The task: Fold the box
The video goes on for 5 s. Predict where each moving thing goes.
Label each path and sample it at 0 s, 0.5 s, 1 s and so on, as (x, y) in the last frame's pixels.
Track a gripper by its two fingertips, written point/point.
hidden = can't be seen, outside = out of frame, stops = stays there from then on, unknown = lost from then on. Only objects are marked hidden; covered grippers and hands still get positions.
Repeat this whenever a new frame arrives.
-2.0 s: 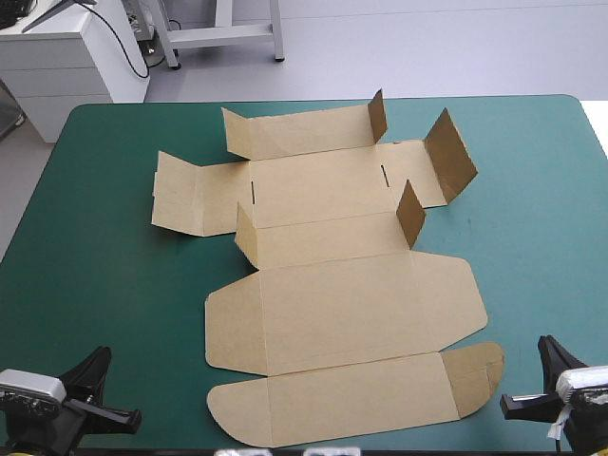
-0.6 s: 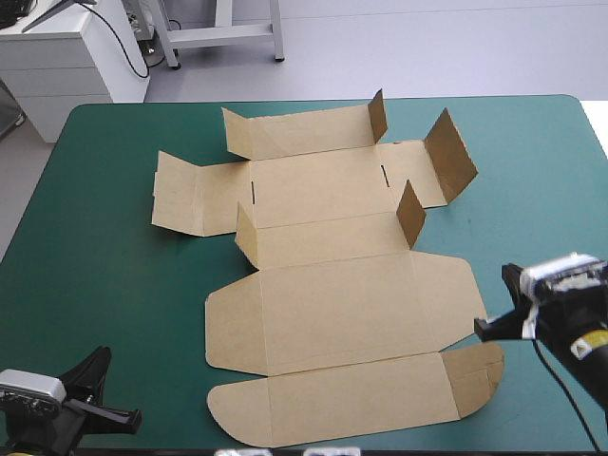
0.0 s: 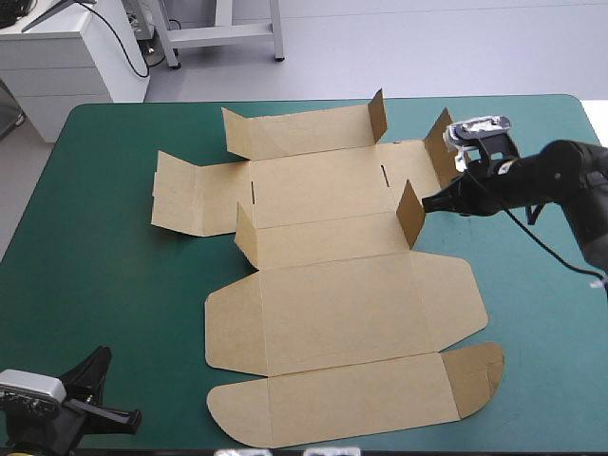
brown cardboard box: (333, 274) (333, 274) (333, 274) (334, 283) (336, 293) (330, 299) (297, 288) (281, 289) stops
left gripper: (101, 348)/(108, 349) (101, 348)/(108, 349) (101, 348)/(108, 349) (101, 348)/(108, 349) (101, 348)/(108, 349) (101, 348)/(108, 349) (101, 348)/(108, 349) (101, 348)/(108, 349) (101, 347)/(108, 348) (96, 338)/(103, 339) (95, 286)/(103, 288)
right gripper: (449, 189)/(459, 187) (420, 186)/(439, 186) (412, 192)/(430, 192) (399, 197)/(412, 195) (386, 203)/(394, 198) (358, 212)/(361, 205) (313, 204)/(314, 196) (298, 207)/(298, 199) (293, 206)/(295, 198) (307, 205)/(316, 188) (377, 211)/(387, 197)

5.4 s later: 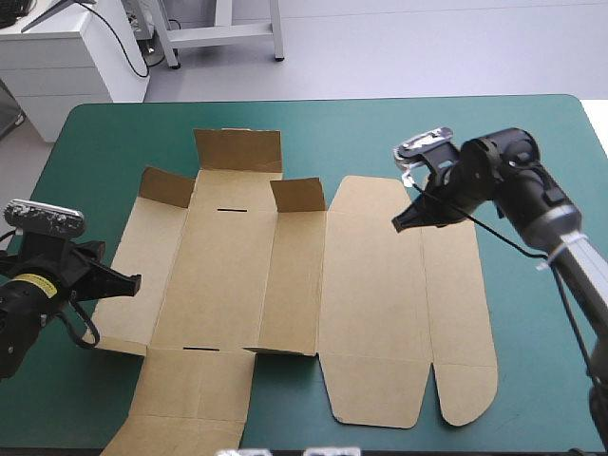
brown cardboard box: (283, 292) (283, 292) (283, 292) (283, 292) (283, 292) (285, 292) (288, 293) (291, 296) (293, 299) (296, 304) (299, 309)
left gripper: (96, 243)/(104, 245) (83, 249)/(87, 260) (87, 246)/(83, 267) (102, 239)/(87, 268) (127, 239)/(98, 277) (151, 241)/(120, 276) (165, 216)/(154, 227) (212, 200)/(209, 200) (269, 187)/(268, 180) (279, 201)/(279, 195) (288, 217)/(288, 211)
right gripper: (435, 217)/(447, 207) (471, 243)/(481, 236) (488, 263)/(497, 257) (492, 279)/(501, 273) (495, 288)/(503, 282) (495, 288)/(503, 282) (496, 289)/(504, 284) (496, 290)/(504, 284) (496, 291)/(504, 285) (496, 270)/(504, 265) (496, 247)/(504, 243)

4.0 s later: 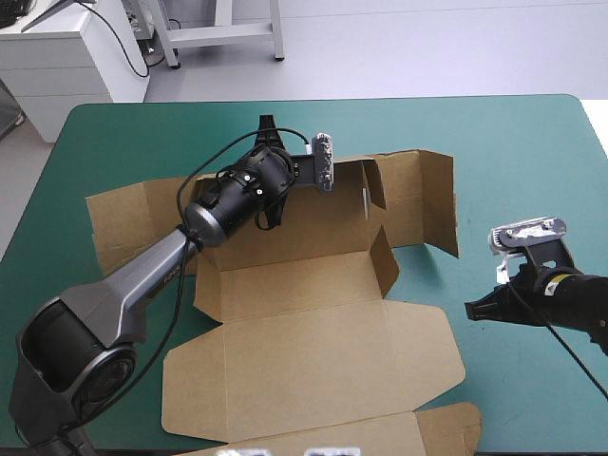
brown cardboard box: (294, 299) (296, 304) (299, 309) (300, 313) (300, 313) (300, 313) (298, 313) stops
left gripper: (271, 186)/(271, 180) (279, 202)/(279, 195) (288, 217)/(288, 211) (294, 227)/(294, 221) stops
right gripper: (496, 291)/(504, 285) (496, 269)/(504, 264) (496, 247)/(504, 242) (488, 208)/(497, 205) (460, 170)/(469, 169) (434, 171)/(443, 171) (432, 185)/(440, 185) (427, 225)/(437, 219) (423, 252)/(432, 245) (422, 267)/(429, 261) (416, 265)/(423, 259)

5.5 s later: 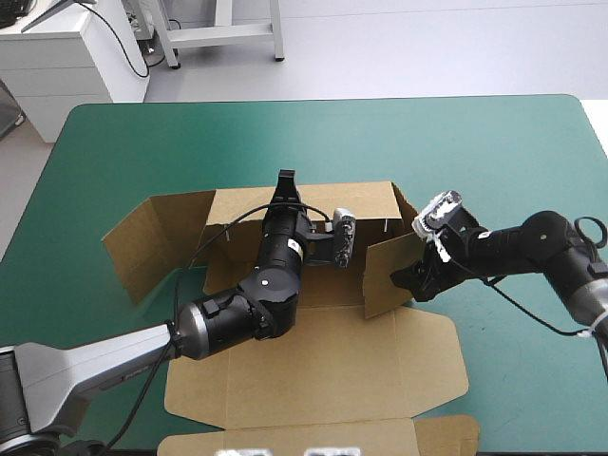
brown cardboard box: (293, 314) (293, 314) (293, 314) (294, 314) (297, 312) (311, 306) (319, 302) (321, 301) (325, 295) (358, 306) (347, 309)
left gripper: (294, 227)/(294, 221) (293, 227)/(293, 221) (293, 227)/(293, 221) (293, 227)/(293, 221) (295, 230)/(295, 221) (308, 243)/(308, 217) (308, 248)/(307, 219) (252, 191)/(254, 180) (140, 153)/(140, 156) (76, 179)/(77, 186) (75, 180)/(77, 189)
right gripper: (391, 277)/(417, 258) (383, 269)/(419, 258) (383, 258)/(415, 250) (383, 247)/(410, 241) (383, 232)/(406, 229) (386, 204)/(405, 202) (387, 185)/(404, 183) (386, 184)/(402, 182) (394, 181)/(407, 180) (414, 180)/(425, 179) (409, 200)/(418, 198)

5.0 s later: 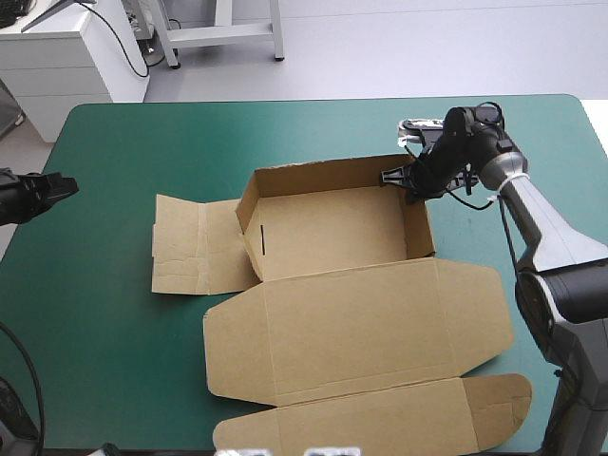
brown cardboard box: (347, 309) (325, 293) (327, 290) (329, 288) (332, 287) (334, 287) (345, 249) (348, 212) (299, 198) (361, 212) (365, 214)
left gripper: (75, 180)/(77, 189) (74, 180)/(76, 188) (74, 180)/(76, 188) (74, 180)/(76, 188) (74, 180)/(76, 188) (74, 180)/(76, 188) (74, 180)/(76, 188) (68, 180)/(70, 188) (106, 156)/(108, 165) (224, 153)/(225, 160) (231, 139)/(233, 148)
right gripper: (409, 200)/(418, 199) (397, 187)/(408, 186) (390, 186)/(416, 185) (383, 185)/(426, 183) (396, 205)/(417, 203) (403, 215)/(411, 213) (411, 173)/(419, 171) (430, 127)/(441, 124) (406, 111)/(421, 107) (421, 117)/(432, 115) (421, 120)/(432, 118)

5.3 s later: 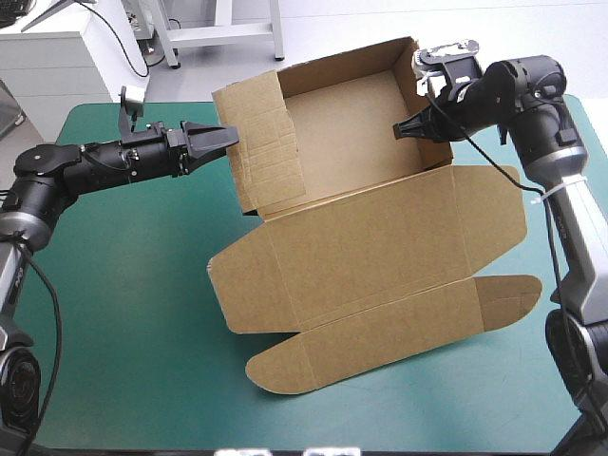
brown cardboard box: (369, 216) (366, 221) (364, 226) (359, 219) (353, 208) (352, 201) (341, 232) (330, 262) (324, 281) stops
left gripper: (236, 130)/(237, 140) (245, 141)/(247, 150) (254, 152)/(256, 161) (255, 159)/(242, 170) (252, 165)/(223, 176) (231, 168)/(221, 174) (240, 181)/(231, 185) (248, 194)/(241, 195) (249, 193)/(239, 194) (236, 172)/(219, 174) (223, 150)/(198, 154)
right gripper: (421, 123)/(432, 120) (414, 127)/(425, 124) (404, 130)/(415, 126) (392, 121)/(403, 117) (388, 112)/(400, 109) (392, 111)/(403, 107) (395, 149)/(405, 147) (398, 188)/(406, 187) (398, 207)/(410, 206) (392, 195)/(417, 194) (387, 184)/(424, 183)

